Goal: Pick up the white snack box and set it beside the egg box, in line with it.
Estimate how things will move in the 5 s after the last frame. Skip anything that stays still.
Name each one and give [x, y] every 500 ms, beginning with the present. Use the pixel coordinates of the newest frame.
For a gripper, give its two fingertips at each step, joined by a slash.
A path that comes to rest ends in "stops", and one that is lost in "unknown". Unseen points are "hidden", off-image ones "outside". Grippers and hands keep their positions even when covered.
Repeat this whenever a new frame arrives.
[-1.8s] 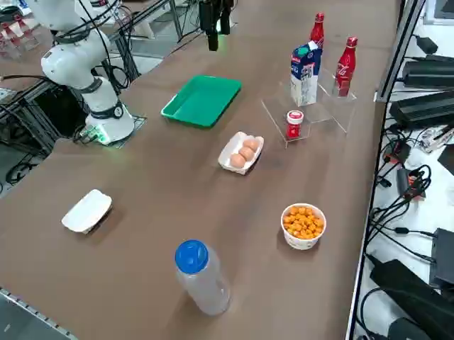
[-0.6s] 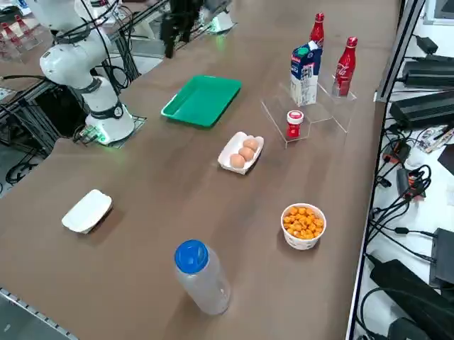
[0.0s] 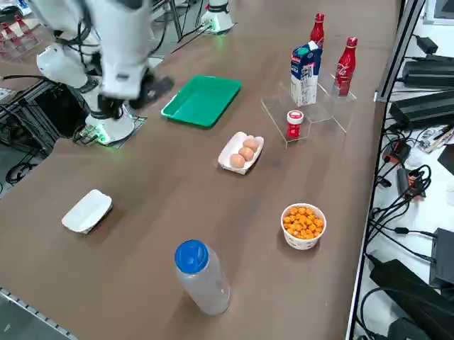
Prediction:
white snack box: [87, 211] [87, 211] [87, 211] [87, 211] [87, 211] [88, 211] [89, 209] [88, 211] [104, 202] [139, 196] [179, 194]
gripper: [113, 120]/[139, 104] [97, 158]/[120, 141] [102, 184]/[123, 167] [103, 195]/[124, 177] [94, 199]/[115, 182] [98, 203]/[112, 191] [106, 199]/[106, 198] [104, 197]/[104, 197] [111, 182]/[111, 181] [180, 152]/[180, 152] [211, 170]/[211, 169]

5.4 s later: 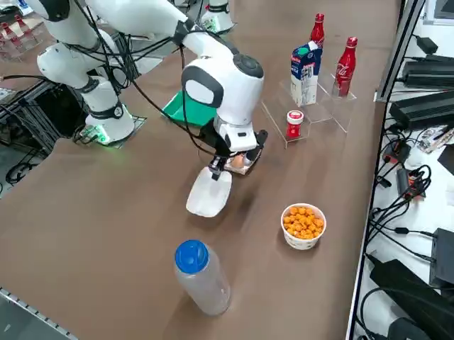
gripper: [216, 176]/[216, 176] [217, 181]/[217, 181] [217, 184]/[218, 184] [222, 183]/[222, 183] [220, 185]/[221, 184] [216, 190]/[227, 177] [228, 155]/[244, 137] [213, 79]/[232, 62] [205, 47]/[218, 30] [205, 50]/[215, 34] [202, 51]/[213, 35]

